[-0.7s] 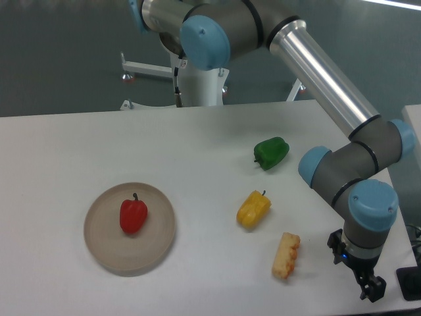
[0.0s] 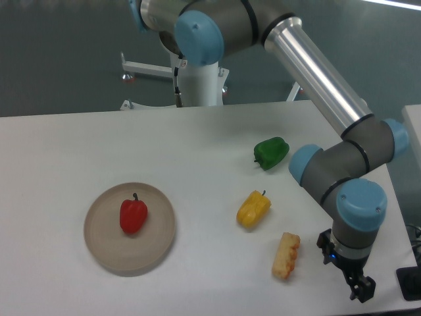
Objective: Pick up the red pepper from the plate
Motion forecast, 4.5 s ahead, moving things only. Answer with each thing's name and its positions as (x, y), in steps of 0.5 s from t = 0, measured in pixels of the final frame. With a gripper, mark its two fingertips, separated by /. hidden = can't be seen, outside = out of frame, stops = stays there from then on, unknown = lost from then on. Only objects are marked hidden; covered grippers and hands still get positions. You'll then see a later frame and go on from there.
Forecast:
gripper: (356, 298)/(331, 264) (312, 262)/(282, 232) (234, 210)/(198, 191) (180, 192)/(143, 181) (159, 203)/(123, 192) (155, 213)/(120, 204) (151, 217)/(117, 207) (152, 220)/(118, 211) (145, 221)/(124, 214) (142, 219)/(125, 214)

